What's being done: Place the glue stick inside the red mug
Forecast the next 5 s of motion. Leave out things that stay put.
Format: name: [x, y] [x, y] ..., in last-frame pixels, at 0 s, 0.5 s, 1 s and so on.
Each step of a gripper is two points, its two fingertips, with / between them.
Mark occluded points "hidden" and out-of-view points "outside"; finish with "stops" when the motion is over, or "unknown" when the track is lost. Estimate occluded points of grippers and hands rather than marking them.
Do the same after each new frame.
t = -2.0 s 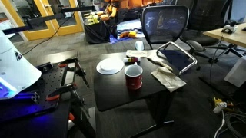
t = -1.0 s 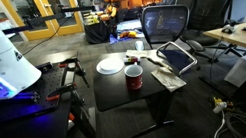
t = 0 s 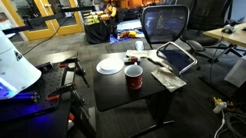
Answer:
gripper: outside outside [126, 2]/outside [127, 14]/[125, 11] [129, 29]/[128, 24] [134, 42]/[132, 36] [133, 48]/[131, 42] [133, 50]/[132, 44] [134, 56]/[133, 50] [136, 59]/[135, 53] [135, 60]/[135, 56]

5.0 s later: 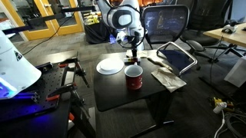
glue stick: [132, 60] [132, 60] [134, 58] [138, 54] [139, 50] [137, 47] [137, 44] [136, 45] [133, 45] [136, 43] [143, 42]
gripper: [135, 60]/[135, 56] [136, 59]/[135, 57] [138, 58]/[138, 56] [142, 54]/[143, 52] [142, 49]/[143, 48] [140, 45]/[142, 45] [138, 42]/[142, 42] [136, 43]/[140, 43] [133, 43]/[137, 45] [134, 39]/[140, 40] [140, 39]/[146, 40]

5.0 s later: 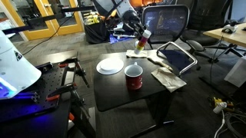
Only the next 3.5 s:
glue stick: [143, 42] [138, 47] [138, 49] [138, 55] [137, 60] [136, 66] [133, 71] [135, 72]
gripper: [140, 39]/[146, 40] [136, 44]/[142, 45] [136, 47]/[142, 47] [135, 52]/[141, 52] [134, 58]/[140, 57] [133, 62]/[141, 62] [128, 60]/[145, 60] [130, 58]/[148, 58]

